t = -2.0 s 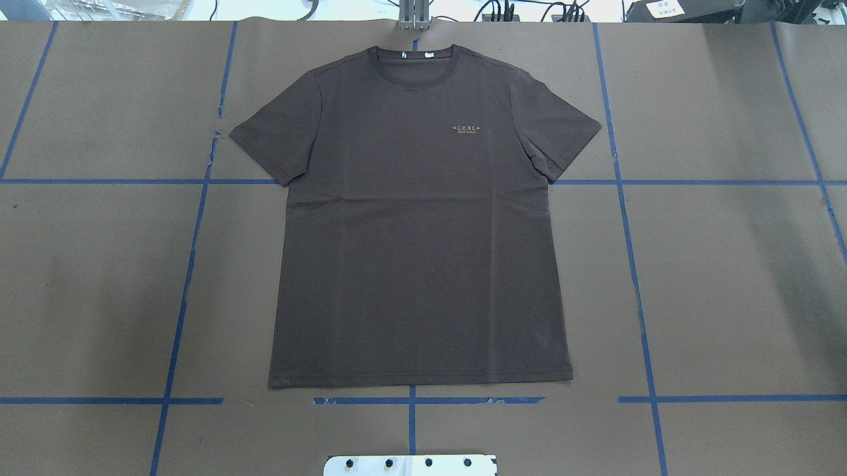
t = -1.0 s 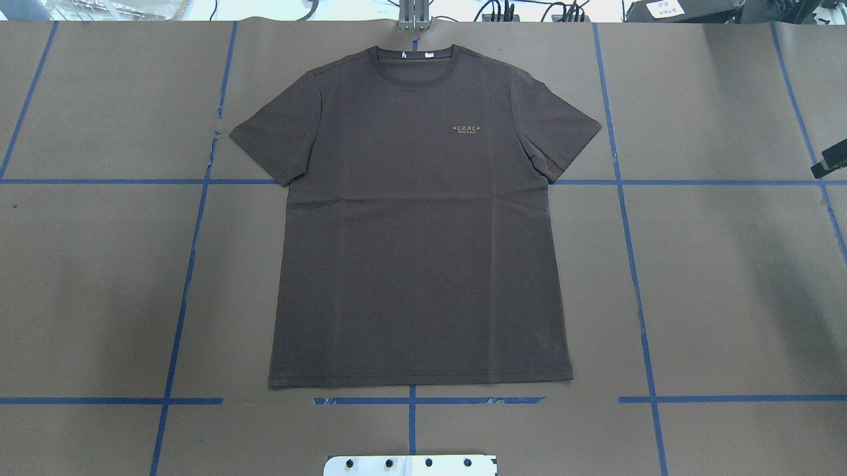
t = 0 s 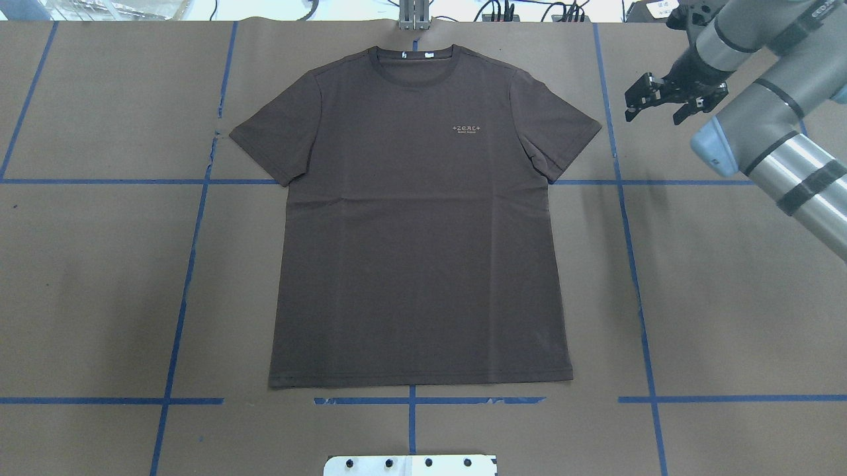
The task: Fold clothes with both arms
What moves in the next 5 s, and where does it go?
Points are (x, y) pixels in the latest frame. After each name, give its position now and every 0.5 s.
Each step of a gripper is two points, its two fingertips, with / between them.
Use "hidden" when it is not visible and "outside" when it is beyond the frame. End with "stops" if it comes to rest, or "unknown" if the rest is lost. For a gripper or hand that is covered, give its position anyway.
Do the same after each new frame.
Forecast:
robot's left gripper: outside outside outside outside outside outside outside outside outside (59, 157)/(96, 160) (197, 154)/(238, 151)
robot's right gripper: (628, 119)/(672, 123) (584, 113)/(626, 123) (577, 115)/(616, 128) (582, 124)/(613, 134) (592, 130)/(603, 133) (579, 122)/(579, 122) (521, 118)/(522, 118) (501, 121)/(502, 122) (482, 115)/(505, 125) (473, 114)/(515, 133) (516, 144)/(561, 164)

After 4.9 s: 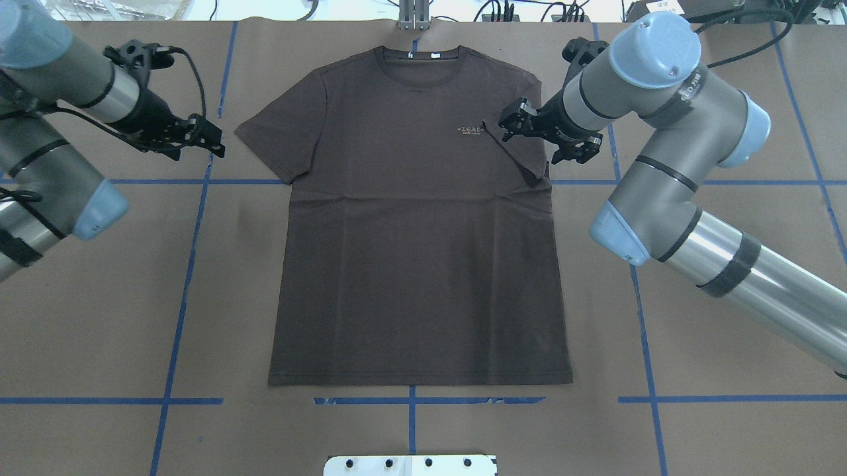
robot's left gripper: (182, 156)/(224, 154) (215, 138)/(254, 137) (223, 134)/(255, 133) (230, 133)/(254, 132) (244, 132)/(244, 132) (265, 119)/(266, 119) (306, 125)/(306, 125) (319, 122)/(320, 122) (329, 116)/(330, 116) (335, 115)/(335, 115) (340, 119)/(341, 119)
robot's right gripper: (508, 139)/(553, 159) (530, 151)/(576, 172) (531, 152)/(577, 173) (531, 153)/(577, 173) (532, 157)/(578, 177) (533, 158)/(579, 178) (536, 163)/(581, 182) (540, 165)/(585, 184) stops

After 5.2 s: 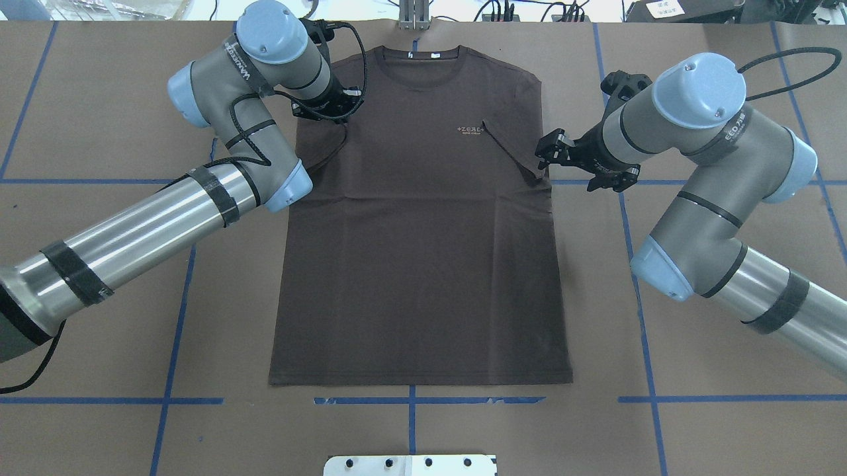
robot's left gripper: (340, 120)/(343, 119) (325, 128)/(358, 121) (307, 180)/(340, 171) (304, 197)/(337, 185) (305, 199)/(341, 185) (305, 198)/(342, 184) (304, 199)/(341, 184) (306, 213)/(345, 197) (295, 307)/(332, 293) (277, 359)/(315, 345) (265, 376)/(301, 362)
robot's right gripper: (543, 166)/(588, 186) (530, 182)/(576, 201) (507, 282)/(558, 302) (524, 354)/(568, 383) (536, 373)/(572, 405) (548, 369)/(578, 394) (556, 372)/(573, 387) (562, 373)/(563, 374) (558, 369)/(559, 370) stops

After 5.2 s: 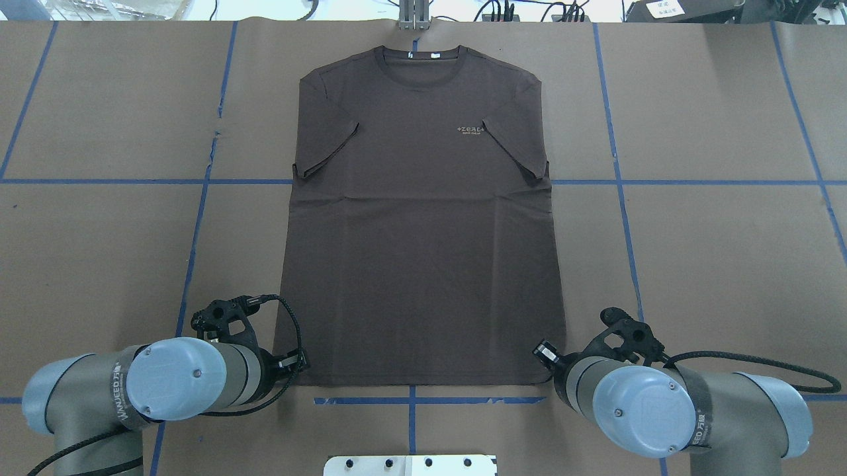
dark brown T-shirt: (421, 221) (421, 221) (421, 221) (421, 223) (422, 247) (422, 260) (420, 242) (418, 215) (416, 188) (413, 171) (412, 168)
robot's left gripper: (265, 378)/(299, 365) (263, 381)/(293, 369) (269, 379)/(285, 374) (280, 377)/(282, 377) (281, 413)/(282, 412) (284, 422)/(285, 422) (287, 311)/(288, 311) (280, 210)/(280, 209) (282, 146)/(283, 145) (268, 108)/(269, 107) (272, 105)/(273, 105)
robot's right gripper: (556, 368)/(557, 369) (557, 367)/(558, 368) (557, 365)/(558, 366) (559, 361)/(560, 362) (574, 393)/(575, 393) (584, 397)/(585, 398) (579, 304)/(580, 305) (568, 213)/(569, 214) (562, 149)/(563, 150) (548, 109)/(548, 110) (538, 108)/(539, 108)

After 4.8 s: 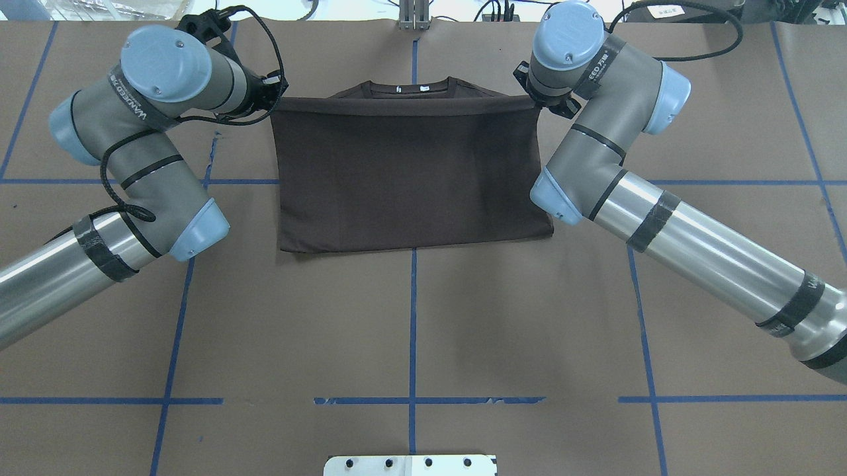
dark brown T-shirt: (412, 168) (412, 168) (412, 168) (412, 168) (412, 168) (412, 168) (412, 168) (412, 168) (416, 174) (428, 190) (469, 264)
robot's left gripper: (269, 105)/(270, 104) (274, 108)/(275, 107) (274, 123)/(299, 112) (275, 123)/(305, 109) (278, 121)/(308, 106) (279, 120)/(308, 104) (276, 122)/(305, 107) (274, 124)/(302, 108) (273, 125)/(301, 109) (274, 125)/(302, 109) (286, 135)/(314, 118)
robot's right gripper: (542, 105)/(543, 105) (529, 113)/(533, 117) (519, 122)/(532, 131) (538, 179)/(556, 194) (540, 214)/(560, 230) (536, 226)/(557, 242) (535, 227)/(555, 242) (541, 228)/(547, 232) (543, 224)/(543, 224) (560, 280)/(560, 280) (566, 417)/(566, 417)

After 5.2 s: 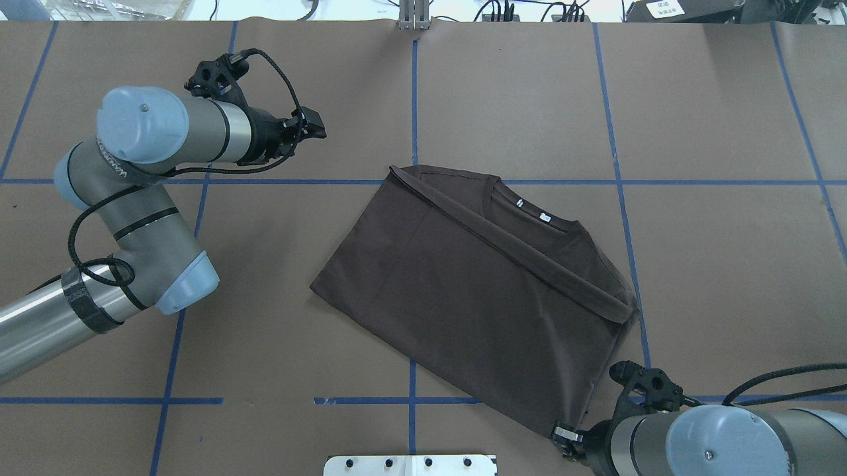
dark brown T-shirt: (483, 290) (484, 301) (484, 303) (484, 303) (485, 303) (483, 302) (467, 295) (435, 258) (421, 213) stops
robot's left gripper: (295, 150)/(324, 134) (316, 227)/(345, 209) (316, 291)/(345, 275) (315, 300)/(343, 285) (308, 300)/(336, 285) (318, 287)/(319, 286) (307, 255)/(308, 255) (326, 134)/(327, 133) (350, 77)/(353, 75) (319, 112)/(347, 95) (303, 132)/(338, 109)
robot's right gripper: (568, 449)/(568, 449) (552, 439)/(583, 457) (547, 369)/(597, 406) (548, 361)/(598, 397) (549, 360)/(598, 396) (550, 359)/(599, 396) (552, 351)/(600, 388) (533, 331)/(580, 369) (508, 311)/(552, 349) (482, 306)/(527, 338) (452, 321)/(505, 328)

